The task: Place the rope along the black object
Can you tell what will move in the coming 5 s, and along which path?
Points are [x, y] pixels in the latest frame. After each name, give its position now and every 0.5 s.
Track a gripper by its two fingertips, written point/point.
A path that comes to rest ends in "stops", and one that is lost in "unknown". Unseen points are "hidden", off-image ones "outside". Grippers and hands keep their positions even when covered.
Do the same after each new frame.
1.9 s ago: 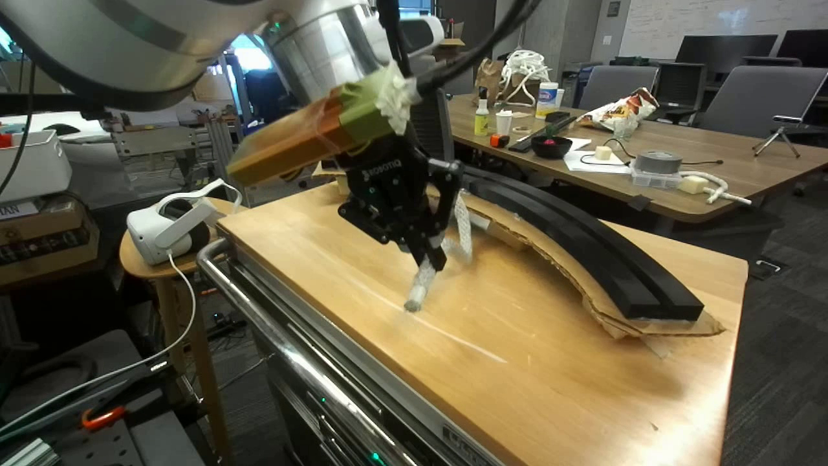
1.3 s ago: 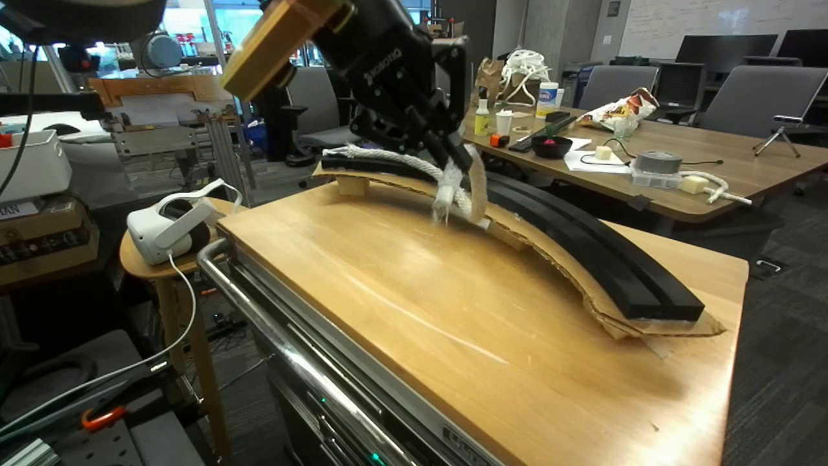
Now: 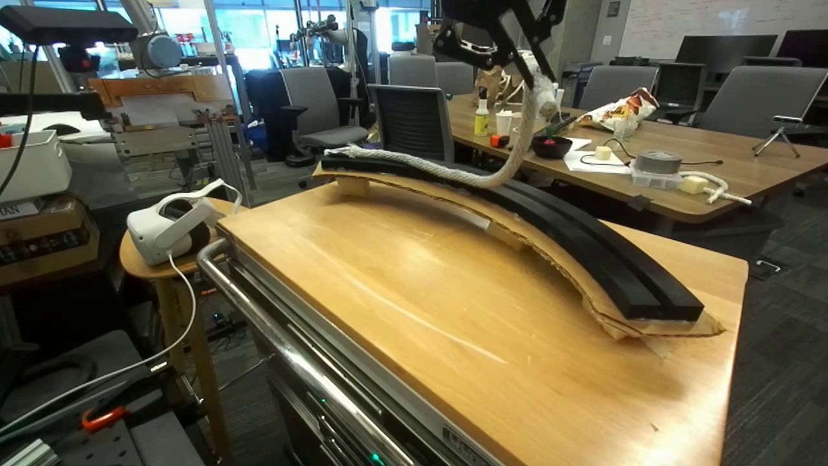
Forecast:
white rope: [475, 179] [470, 171] [458, 170] [479, 142] [507, 153] [523, 165] [510, 182] stops
gripper: [549, 81]/[538, 88] [551, 74]/[539, 81] [503, 48]/[493, 56] outside [610, 42]/[600, 48] [640, 58]/[627, 64] [615, 100]/[603, 105] [619, 125]/[608, 130] [622, 176]/[611, 180] [637, 202]/[625, 205] [634, 217]/[622, 218]

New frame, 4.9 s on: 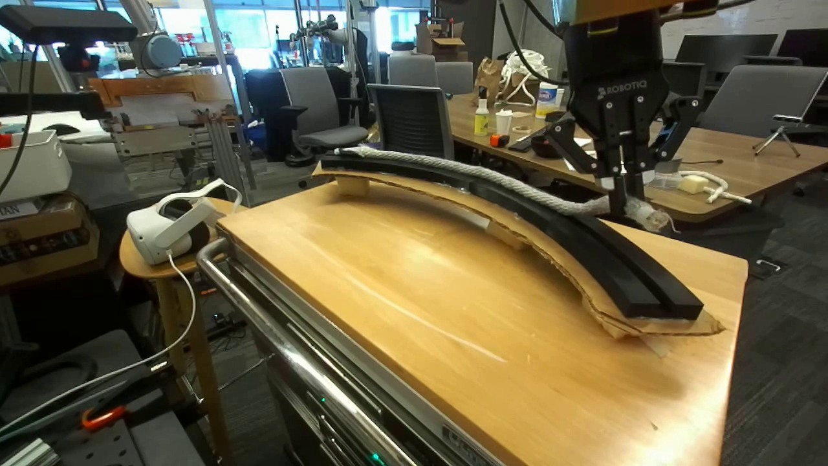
white rope: [515, 185] [507, 182] [499, 180] [500, 181] [511, 184] [518, 187] [519, 188] stops
gripper: [636, 215]/[624, 216] [621, 228]/[610, 229] [613, 239]/[602, 240] [611, 259]/[597, 260] [635, 255]/[623, 256] [663, 257]/[622, 262] [701, 248]/[608, 258] [696, 241]/[597, 253] [689, 213]/[609, 235] [673, 210]/[595, 230] [680, 218]/[620, 236]

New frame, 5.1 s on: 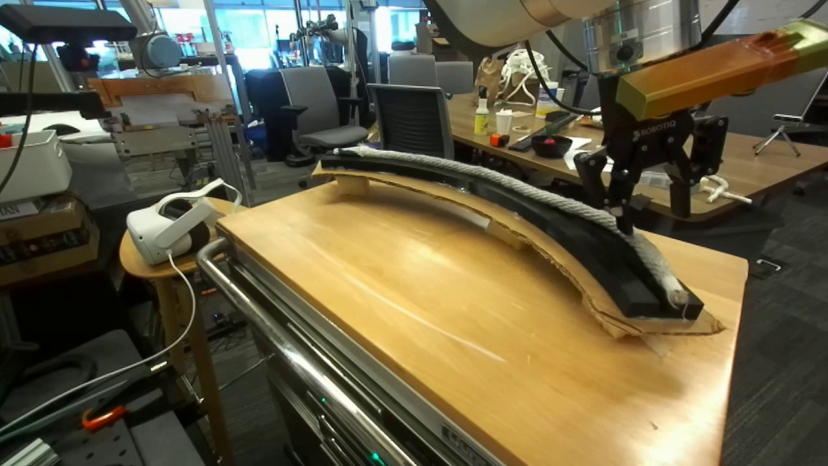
white rope: [525, 189] [534, 193] stops
gripper: [680, 219]/[626, 235] [671, 223]/[663, 226] [682, 225]/[658, 234] [733, 194]/[668, 220] [698, 195]/[636, 222] [693, 203]/[632, 228] [667, 207]/[614, 229] [637, 226]/[601, 241] [622, 235]/[614, 238] stops

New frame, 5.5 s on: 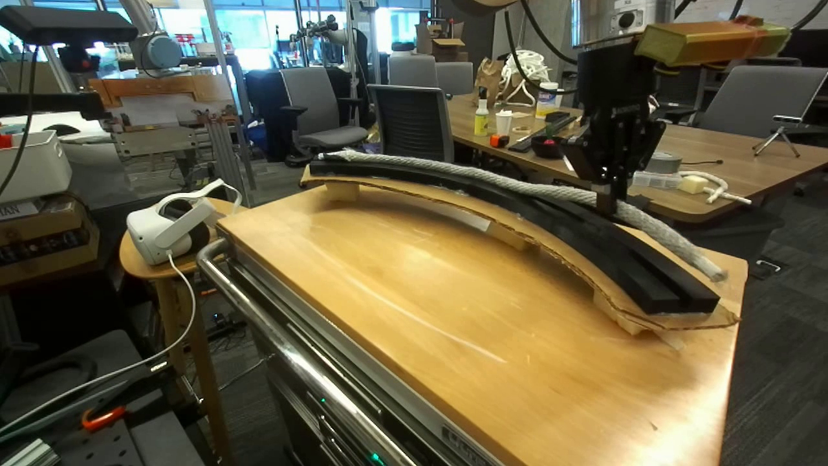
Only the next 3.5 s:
white rope: [536, 189] [529, 192] [529, 191] [523, 190] [515, 187] [512, 185] [517, 185] [523, 186]
gripper: [616, 213]/[610, 215] [598, 232]/[592, 233] [597, 230]/[591, 231] [589, 228]/[583, 230] [570, 233]/[563, 233] [574, 232]/[567, 232] [592, 224]/[584, 224] [599, 221]/[592, 223]

